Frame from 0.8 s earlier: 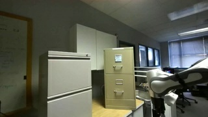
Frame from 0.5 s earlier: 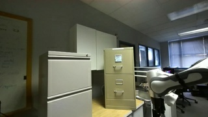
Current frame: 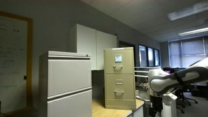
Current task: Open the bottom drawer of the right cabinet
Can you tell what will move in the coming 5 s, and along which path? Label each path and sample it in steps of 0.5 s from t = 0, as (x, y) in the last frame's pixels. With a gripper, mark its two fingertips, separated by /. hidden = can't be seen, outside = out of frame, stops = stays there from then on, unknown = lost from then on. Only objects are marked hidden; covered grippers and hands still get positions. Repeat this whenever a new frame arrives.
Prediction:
gripper: (160, 116)/outside (144, 105)/(136, 104) (131, 101)/(124, 97) (126, 101)/(121, 94) (125, 100)/(121, 93) (125, 96)/(122, 89) (123, 98)/(119, 91) (121, 95)/(119, 92) stops

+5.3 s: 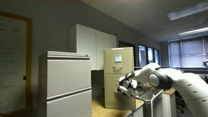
beige metal file drawer: (120, 86) (120, 86) (120, 86) (120, 87) (119, 90) (119, 93) (118, 96) (118, 99) stops
gripper: (120, 94)/(120, 93) (120, 94)/(120, 93) (120, 93)/(120, 93) (120, 94)/(120, 94) (120, 98)/(120, 97) (120, 102)/(119, 102) (119, 108)/(119, 108) outside/(117, 116) outside/(116, 115) outside/(117, 113) (130, 116)/(119, 112)

